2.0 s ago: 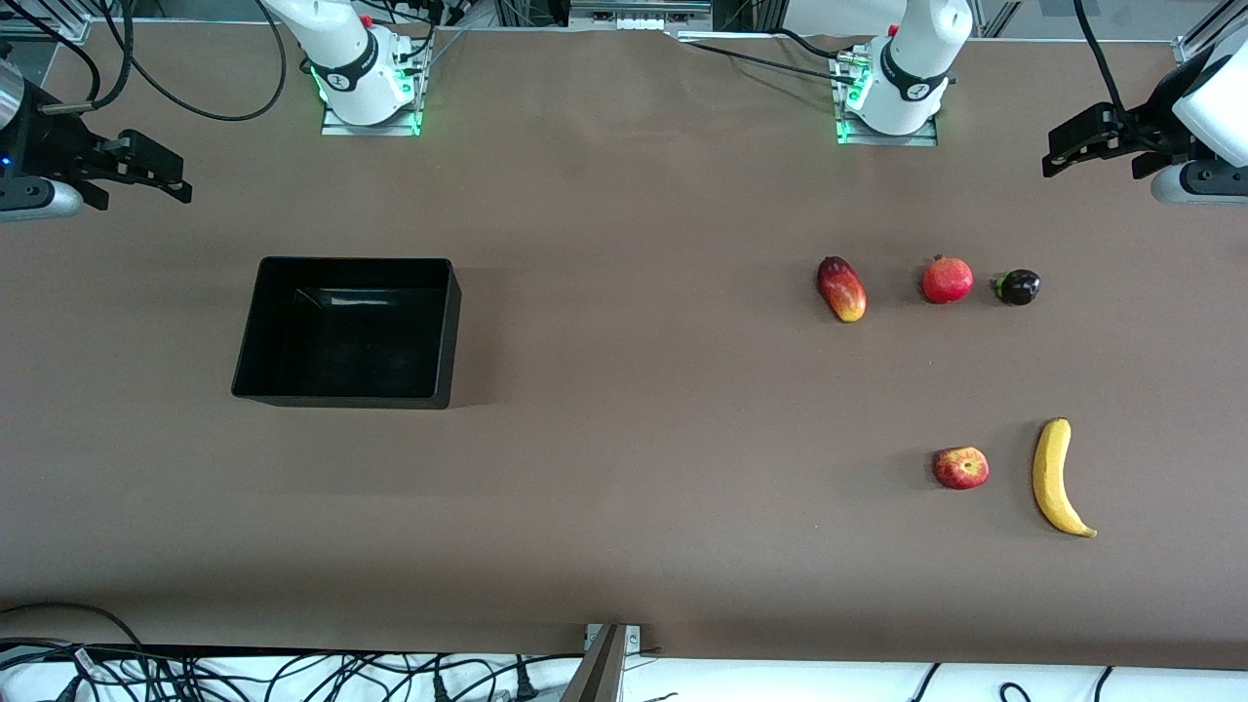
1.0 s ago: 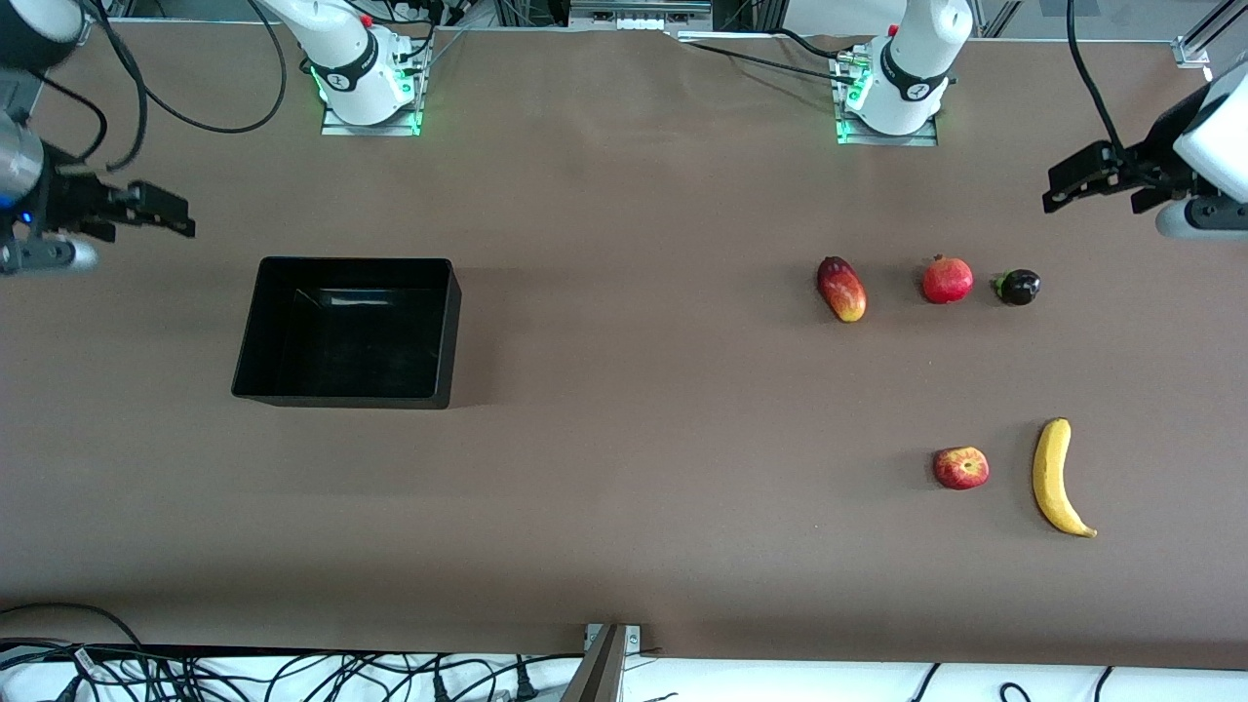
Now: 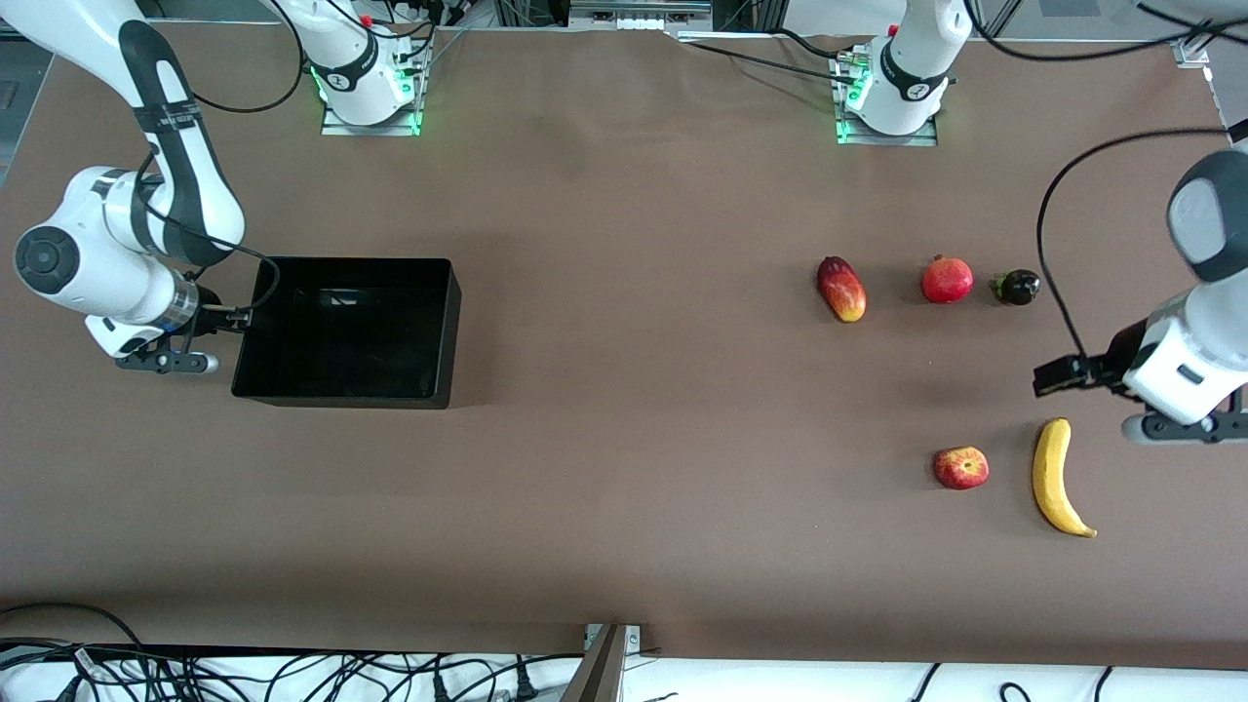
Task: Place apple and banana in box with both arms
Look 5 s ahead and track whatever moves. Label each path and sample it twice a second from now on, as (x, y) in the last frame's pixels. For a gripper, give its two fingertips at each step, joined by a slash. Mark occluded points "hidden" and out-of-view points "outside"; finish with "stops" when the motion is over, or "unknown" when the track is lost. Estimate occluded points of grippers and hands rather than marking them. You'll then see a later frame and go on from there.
black box: (347, 331) (347, 331) (347, 339) (443, 338) (585, 324) (687, 328) (718, 337) stops
red-yellow apple: (961, 468) (961, 468) (961, 468) (961, 468) (961, 468) (962, 464) (948, 433) (860, 373) (757, 342) (709, 312) (697, 303)
robot's left gripper: (1037, 391)/(1106, 388) (997, 448)/(1061, 447) (951, 482)/(1007, 480) (932, 484)/(986, 483) (926, 486)/(977, 484) (935, 483)/(972, 481) (937, 448)/(974, 447) (811, 386)/(849, 377) (736, 365)/(772, 352) (694, 344)/(726, 329) (682, 326)/(714, 316)
robot's right gripper: (215, 328)/(267, 332) (244, 317)/(275, 320) (263, 323)/(265, 323) (340, 343)/(342, 343) (484, 318)/(486, 318) (588, 313)/(590, 313) (625, 320)/(627, 320) (629, 321)/(634, 321) (597, 342)/(639, 341) (418, 351)/(479, 360) (245, 282)/(309, 290)

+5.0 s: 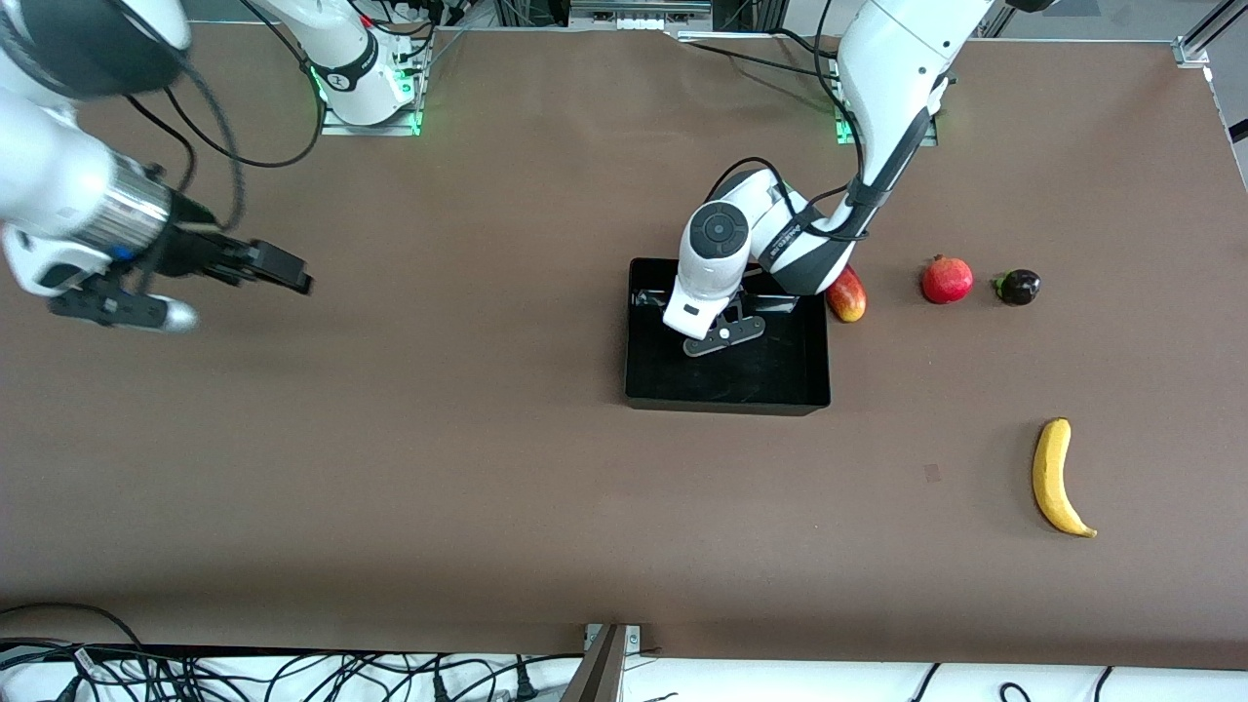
yellow banana: (1057, 480) (1057, 480) (1057, 480) (1057, 480) (1057, 480) (1057, 480) (1057, 480) (1057, 480) (1057, 477) (1044, 453) (946, 406)
robot's left gripper: (681, 325)/(713, 315) (676, 324)/(707, 314) (667, 325)/(713, 312) (696, 338)/(745, 318) (832, 380)/(892, 363) (991, 416)/(1054, 413) (1025, 448)/(1085, 460) (1016, 460)/(1070, 473) (1027, 467)/(1058, 475) (1026, 447)/(1047, 451) (908, 396)/(928, 400)
robot's right gripper: (239, 278)/(303, 286) (110, 216)/(178, 219) (96, 211)/(169, 213) (86, 211)/(162, 214) stops

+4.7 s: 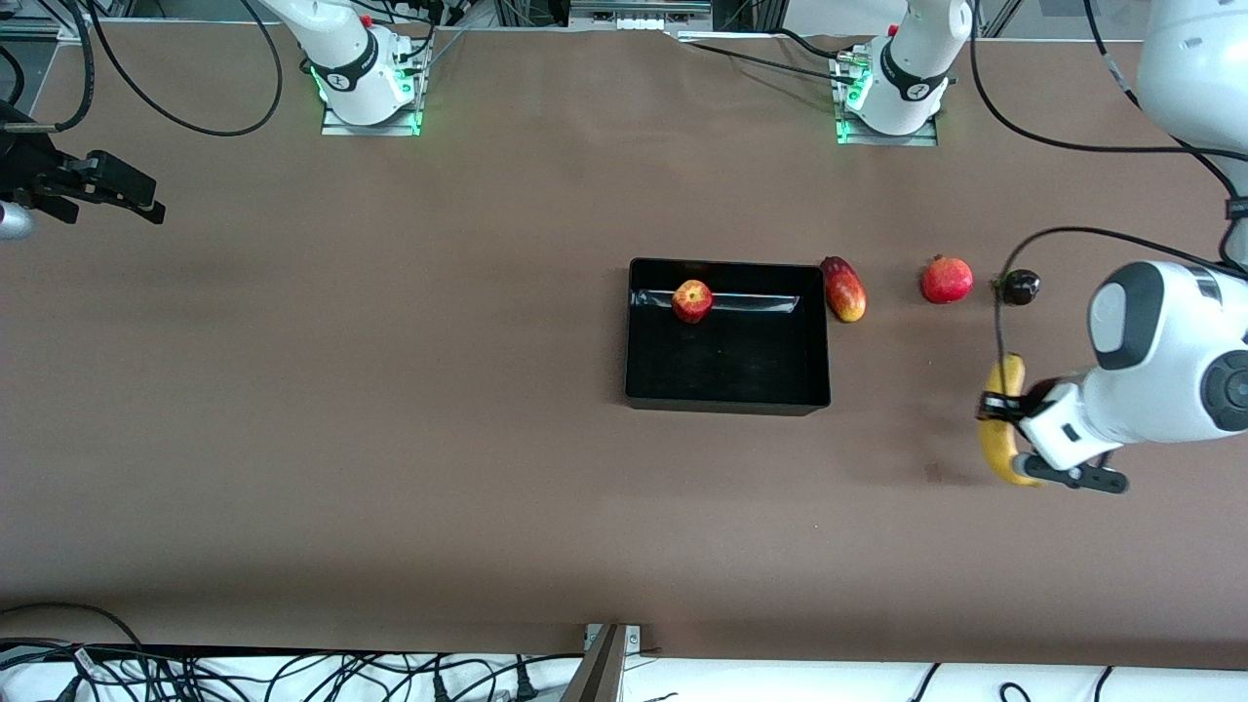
yellow banana: (1006, 423) (885, 388) (787, 355) (774, 333) (766, 330) (762, 341) (759, 352) stops
robot's left gripper: (980, 415)/(1001, 419) (839, 379)/(859, 381) (756, 352)/(776, 354) (751, 324)/(770, 326) (742, 324)/(760, 326) (741, 337)/(759, 339) (736, 346)/(753, 348) (733, 348)/(759, 351) (739, 353)/(791, 354) (815, 329)/(878, 317) (970, 267)/(1045, 261)

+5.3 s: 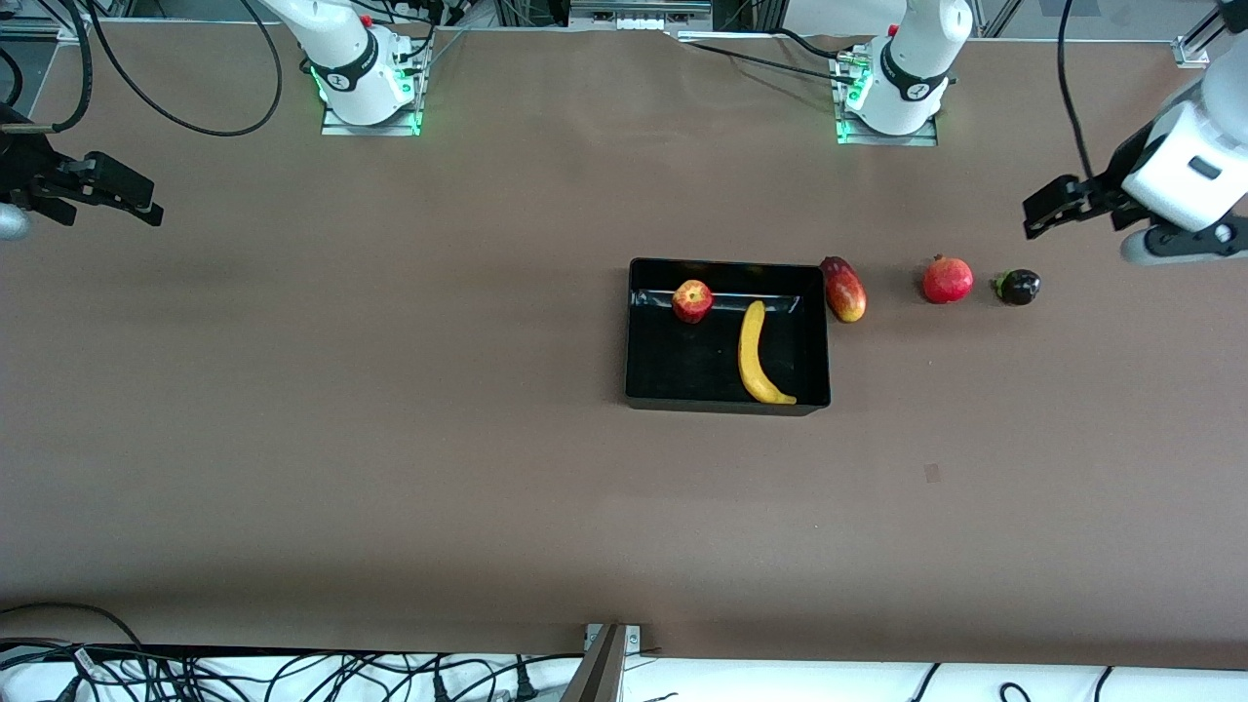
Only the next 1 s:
robot's left gripper: (1027, 233)/(1108, 225) (1051, 216)/(1132, 207) (1053, 222)/(1136, 217)

